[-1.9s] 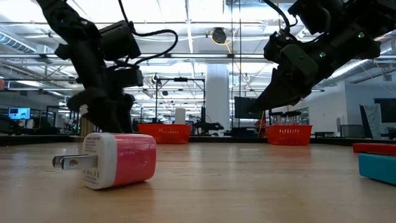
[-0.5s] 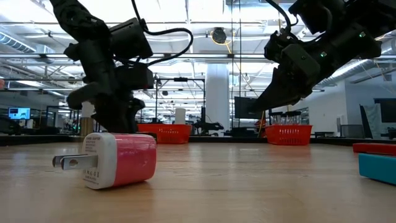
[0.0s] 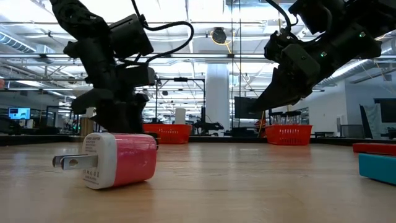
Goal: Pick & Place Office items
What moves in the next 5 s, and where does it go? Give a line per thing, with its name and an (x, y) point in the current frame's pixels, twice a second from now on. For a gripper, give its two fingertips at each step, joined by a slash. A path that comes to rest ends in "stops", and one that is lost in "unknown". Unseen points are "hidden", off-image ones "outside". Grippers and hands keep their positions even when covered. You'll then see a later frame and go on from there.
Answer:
black charger block: (148, 142) (149, 141) (157, 120) (176, 84) (178, 74) (178, 72) (180, 81) (178, 104) (170, 133) (169, 139) (170, 139)
robot's left gripper: (144, 141)/(133, 146) (151, 144)/(137, 148) (169, 129)/(164, 128) (182, 82)/(181, 76) (183, 77)/(182, 71) (183, 76)/(182, 70) (184, 77)/(183, 69) (146, 94)/(146, 88) (134, 99)/(134, 97) (135, 102)/(135, 100) (151, 99)/(152, 97)
robot's right gripper: (252, 109)/(252, 110) (251, 109)/(252, 109) (251, 107)/(251, 108) (221, 73)/(221, 78) (196, 53)/(198, 60) (182, 57)/(183, 63) (183, 60)/(183, 61) (180, 89)/(180, 90) (168, 125)/(168, 125) (168, 104)/(171, 104) (220, 106)/(221, 106)

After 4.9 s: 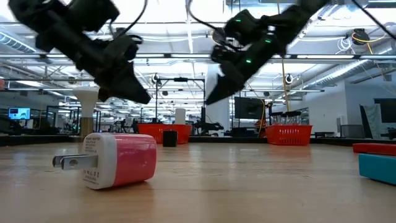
black charger block: (170, 139) (170, 139) (170, 139) (170, 139) (170, 139) (170, 139) (170, 139) (170, 139) (169, 139) (161, 124) (152, 109)
robot's left gripper: (150, 101)/(151, 100) (153, 89)/(155, 88) (173, 74)/(174, 71) (154, 96)/(158, 92) (157, 112)/(174, 105) (163, 124)/(183, 123) (160, 130)/(179, 130) (163, 134)/(179, 134) (163, 136)/(175, 136) (155, 117)/(164, 117) (152, 109)/(159, 108)
robot's right gripper: (207, 102)/(207, 102) (249, 108)/(249, 108) (264, 90)/(264, 90) (267, 97)/(267, 97) (267, 97)/(267, 97) (267, 97)/(267, 97) (267, 97)/(267, 97) (267, 95)/(267, 95) (266, 93)/(266, 93) stops

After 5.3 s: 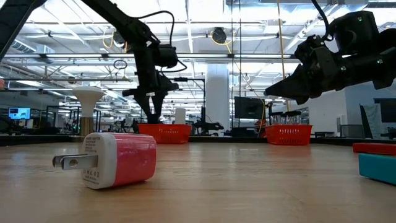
black charger block: (153, 120) (154, 128) hidden hidden hidden hidden hidden hidden hidden hidden hidden
red rectangular block: (379, 151) (379, 151) (379, 151) (379, 151) (379, 151) (379, 151) (379, 151) (379, 151) (378, 151) (377, 151) (361, 139)
robot's left gripper: (151, 118)/(159, 117) (154, 126)/(162, 126) (153, 131)/(164, 131) (154, 105)/(162, 105) (184, 64)/(184, 64) (184, 57)/(185, 55) stops
robot's right gripper: (265, 90)/(265, 90) (265, 90)/(265, 90) (265, 90)/(265, 90) (265, 90)/(265, 90) (264, 101)/(264, 101) (281, 108)/(281, 108) (356, 132)/(363, 129) (367, 150)/(376, 148) (371, 154)/(376, 152) (369, 154)/(372, 152) (360, 149)/(362, 149)

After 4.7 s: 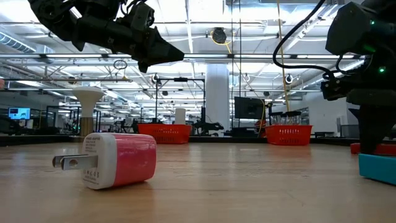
red rectangular block: (377, 151) (350, 132) (280, 127) (248, 134) (233, 140) (207, 128) (203, 136) (199, 149) stops
robot's left gripper: (184, 56)/(185, 55) (184, 56)/(185, 55) (184, 56)/(185, 55) (184, 56)/(185, 55) (184, 56)/(185, 55) (185, 52)/(186, 50) (186, 50)/(186, 48) (185, 53)/(186, 51) (181, 64)/(181, 63) (200, 95)/(202, 92) (213, 115)/(213, 111)
robot's right gripper: (369, 154)/(371, 153) (337, 133)/(339, 135) (269, 125)/(271, 129) (238, 135)/(239, 136) (217, 136)/(218, 140) (197, 125)/(198, 128) (195, 123)/(196, 125) (198, 98)/(199, 102) (247, 93)/(246, 93) (271, 80)/(271, 80) (272, 79)/(272, 79)

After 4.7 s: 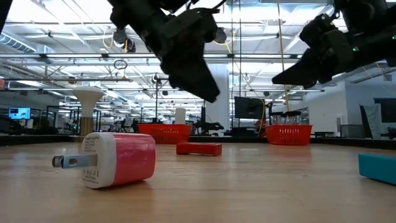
red rectangular block: (199, 149) (199, 149) (199, 149) (199, 149) (196, 150) (185, 82) hidden hidden hidden hidden hidden
robot's left gripper: (212, 101)/(215, 95) (216, 116)/(215, 113) (222, 119)/(220, 118) (206, 140)/(201, 143) (200, 151)/(198, 154) (187, 89)/(186, 82) outside outside outside outside outside
robot's right gripper: (273, 80)/(273, 80) (272, 79)/(272, 79) (271, 79)/(271, 79) (271, 75)/(271, 75) (271, 74)/(271, 75) (271, 75)/(271, 75) (271, 74)/(271, 74) stops

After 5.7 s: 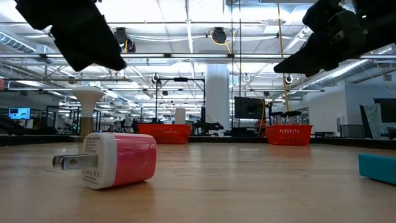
pink and white USB charger: (114, 160) (114, 160) (120, 159) (144, 139) (155, 95) (154, 147) (154, 147) (154, 147) (165, 138) (214, 120) (219, 117)
robot's left gripper: (124, 67)/(119, 54) (112, 103)/(111, 77) (102, 159)/(120, 159) (111, 134)/(111, 135) (126, 81)/(126, 78) (127, 94)/(128, 93) (168, 133)/(163, 136) (168, 139)/(164, 141) (173, 143)/(172, 147) (225, 116)/(231, 114) (224, 100)/(229, 96)
robot's right gripper: (275, 68)/(275, 68) (277, 68)/(277, 68) (277, 67)/(277, 67) (277, 67)/(277, 67) (277, 69)/(277, 69) (277, 69)/(277, 69) (277, 69)/(277, 69) (277, 69)/(277, 69) (277, 69)/(277, 69) (277, 70)/(277, 70) (268, 73)/(268, 73)

